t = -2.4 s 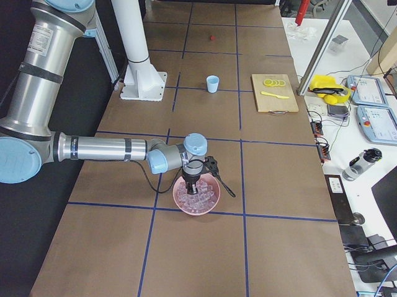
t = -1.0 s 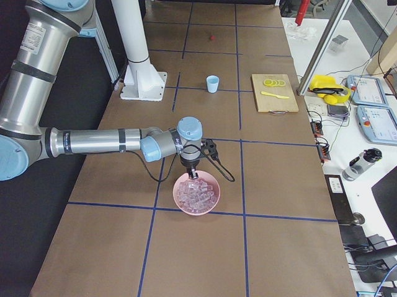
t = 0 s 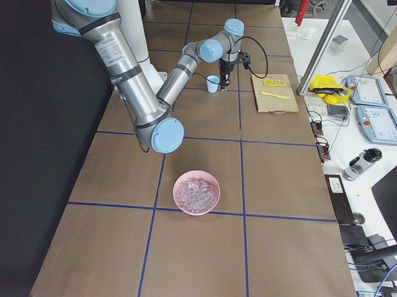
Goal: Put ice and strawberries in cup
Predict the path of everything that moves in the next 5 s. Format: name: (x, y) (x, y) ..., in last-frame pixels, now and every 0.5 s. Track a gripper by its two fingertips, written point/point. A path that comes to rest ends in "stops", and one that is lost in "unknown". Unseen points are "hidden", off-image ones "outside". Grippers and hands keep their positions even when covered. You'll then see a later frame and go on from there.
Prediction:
clear ice cube: (225, 88) (216, 74) (215, 74) (214, 75) (213, 77) hidden hidden hidden hidden hidden hidden
robot's left gripper: outside outside outside outside outside outside (215, 1)/(215, 6) (212, 16)/(213, 21) (211, 28)/(212, 34) (211, 33)/(212, 39) (211, 34)/(213, 40)
robot's right gripper: (221, 83)/(221, 86) (213, 70)/(213, 72) (213, 71)/(213, 73) (212, 72)/(213, 75) (212, 70)/(212, 77) (215, 63)/(215, 74) (222, 71)/(224, 83) (228, 87)/(232, 100) (229, 99)/(234, 113) stops

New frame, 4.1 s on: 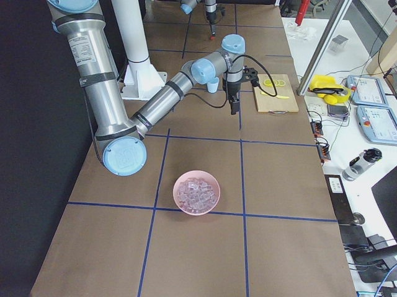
red strawberry: (212, 38) (212, 38) (212, 38) (212, 38) (212, 38) (212, 38) (212, 38) (212, 38) (213, 39) (214, 41) (216, 55)
robot's left gripper: (211, 31)/(212, 36) (211, 33)/(212, 39) (211, 34)/(213, 40) (211, 34)/(212, 40) (211, 35)/(212, 40) (211, 35)/(212, 40) (211, 36)/(212, 40) (211, 37)/(212, 39) (210, 35)/(211, 37) (214, 41)/(215, 43) (216, 57)/(217, 59)
robot's right gripper: (228, 100)/(233, 114) (228, 101)/(233, 115) (228, 100)/(233, 114) (228, 100)/(233, 114) (228, 100)/(233, 114) (229, 100)/(233, 114) (229, 100)/(234, 114) (229, 100)/(234, 114) (229, 101)/(233, 115) (228, 117)/(232, 132) (222, 141)/(226, 159)

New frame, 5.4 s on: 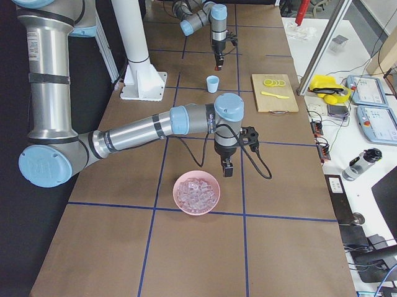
red strawberry: (217, 69) (214, 75) (213, 76) hidden hidden hidden hidden hidden hidden hidden hidden
robot's left gripper: (217, 69)/(218, 72) (214, 74)/(215, 77) (212, 75)/(213, 78) (212, 71)/(214, 79) (219, 61)/(221, 69) (226, 36)/(225, 43) (230, 13)/(228, 20) outside outside stops
robot's right gripper: (222, 156)/(226, 176) (223, 160)/(227, 181) (224, 160)/(228, 180) (224, 160)/(228, 180) (223, 164)/(227, 184) (222, 175)/(223, 196) (219, 179)/(219, 201) (213, 187)/(213, 210) (216, 186)/(215, 209) stops

